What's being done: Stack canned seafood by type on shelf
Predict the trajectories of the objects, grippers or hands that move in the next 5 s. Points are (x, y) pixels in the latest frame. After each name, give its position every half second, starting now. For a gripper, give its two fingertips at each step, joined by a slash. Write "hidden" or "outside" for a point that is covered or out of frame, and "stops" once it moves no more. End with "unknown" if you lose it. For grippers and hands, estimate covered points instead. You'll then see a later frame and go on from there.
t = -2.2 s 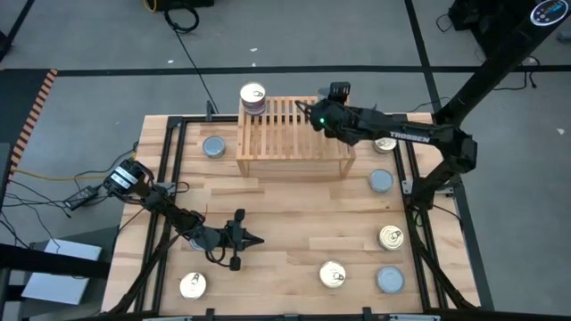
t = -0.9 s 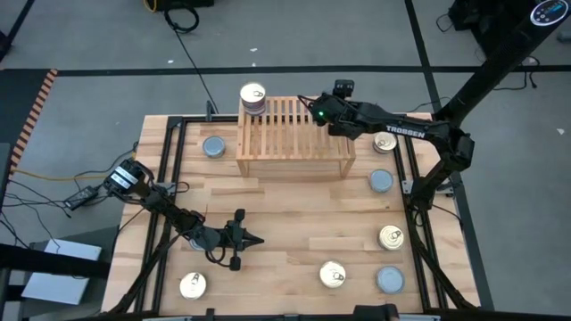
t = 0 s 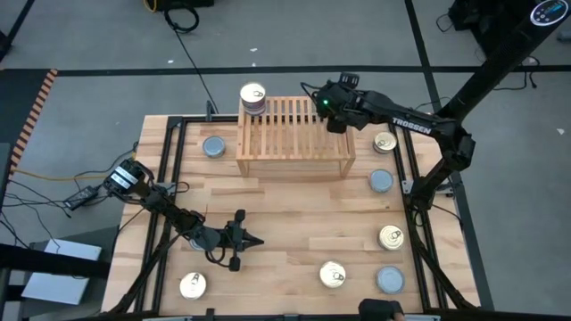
gold pull-tab can: (390, 238) (390, 238) (390, 238) (390, 238) (390, 238) (390, 238) hidden hidden hidden (360, 228) (350, 226)
robot's left gripper: (264, 243)/(264, 243) (264, 244)/(264, 244) (264, 244)/(264, 245) (264, 244)/(263, 244) (263, 244)/(263, 245) (265, 242)/(265, 242) (268, 234)/(268, 234) stops
robot's right gripper: (335, 105)/(339, 89) (335, 110)/(338, 98) (335, 113)/(340, 99) (342, 103)/(344, 100) (351, 145)/(351, 145) (365, 206)/(365, 206) (387, 234)/(387, 234) (382, 237)/(382, 237) (362, 232)/(362, 232) (344, 223)/(344, 223) (359, 226)/(359, 226)

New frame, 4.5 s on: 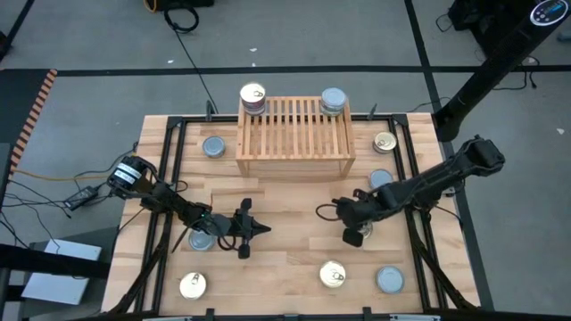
gold pull-tab can: (360, 228) (350, 226) (340, 225) (330, 223) (315, 222) (304, 231) (302, 236) (302, 236) (302, 236) (301, 237) (298, 239)
robot's left gripper: (271, 230)/(271, 230) (271, 230)/(271, 230) (271, 230)/(271, 230) (271, 230)/(271, 230) (280, 229)/(280, 229) (284, 214)/(284, 215) (285, 219)/(285, 222) (289, 218)/(290, 225) (292, 222)/(294, 229) stops
robot's right gripper: (344, 223)/(344, 223) (359, 226)/(359, 226) (346, 227)/(346, 227) (329, 221)/(329, 221) (314, 217)/(314, 217) (299, 234)/(299, 234) (306, 245)/(306, 244) (315, 244)/(315, 240) (314, 242)/(314, 236) stops

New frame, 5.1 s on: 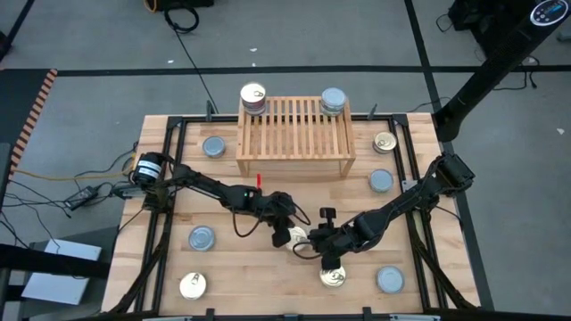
gold pull-tab can: (297, 239) (292, 228) (287, 216) (287, 214) (290, 215) (292, 215) (295, 220) (300, 226) stops
robot's left gripper: (293, 225)/(293, 225) (295, 223)/(295, 223) (294, 217)/(294, 218) (291, 223)/(291, 224) (289, 212)/(289, 225) (291, 206)/(291, 221) (291, 209)/(290, 222) (291, 212)/(291, 219) stops

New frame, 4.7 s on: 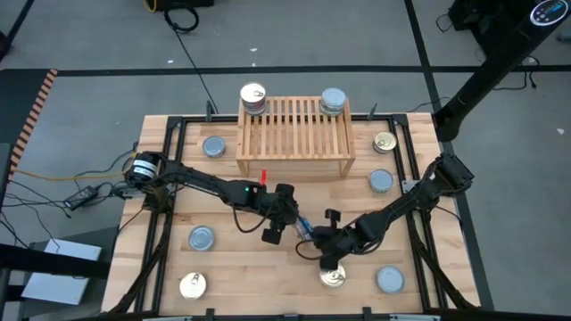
gold pull-tab can: (302, 228) (302, 226) (302, 224) (302, 223) (302, 222) (302, 222) (300, 215) (293, 186) (283, 153) (274, 141) (267, 131)
robot's left gripper: (294, 216)/(292, 223) (292, 214)/(290, 221) (293, 212)/(291, 220) (294, 214)/(292, 223) (300, 213)/(296, 229) (303, 215)/(298, 231) (302, 218)/(298, 229) (296, 206)/(293, 218) (273, 149)/(279, 160) (262, 133)/(269, 141) (255, 129)/(262, 135)

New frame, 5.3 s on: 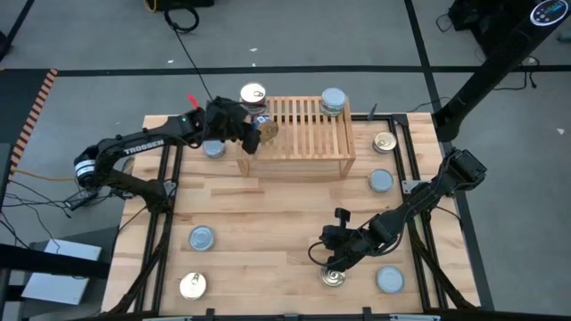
gold pull-tab can: (265, 128) (256, 129) stops
robot's left gripper: (253, 127)/(260, 133) (245, 129)/(251, 133) (241, 130)/(250, 134) (236, 125)/(247, 132) (247, 129)/(251, 137) (250, 133)/(250, 134) (251, 132)/(251, 132) (226, 137)/(226, 137) (209, 151)/(209, 151) stops

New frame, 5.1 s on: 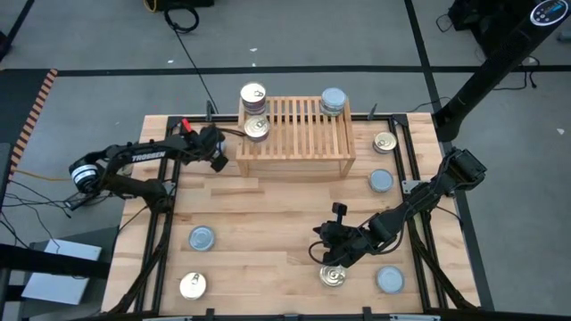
blue-lidded can: (213, 147) (213, 147) (214, 151) (217, 174) (229, 195) (247, 214) (269, 224) (289, 225) (303, 220) stops
robot's left gripper: (211, 149)/(211, 149) (210, 149)/(210, 150) (211, 160)/(211, 160) (212, 178)/(212, 179) (222, 202)/(222, 202) (243, 217)/(243, 218) (264, 227)/(264, 227) (285, 226)/(285, 226) (302, 220)/(302, 221) (295, 215)/(295, 215) (284, 205)/(285, 205)
robot's right gripper: (314, 230)/(314, 229) (314, 230)/(314, 229) (314, 229)/(314, 229) (314, 231)/(314, 231) (315, 233)/(315, 233) (315, 236)/(315, 235) (315, 236)/(315, 235) (315, 236)/(315, 236) (314, 235)/(314, 234) (313, 227)/(316, 221) (310, 211)/(314, 206)

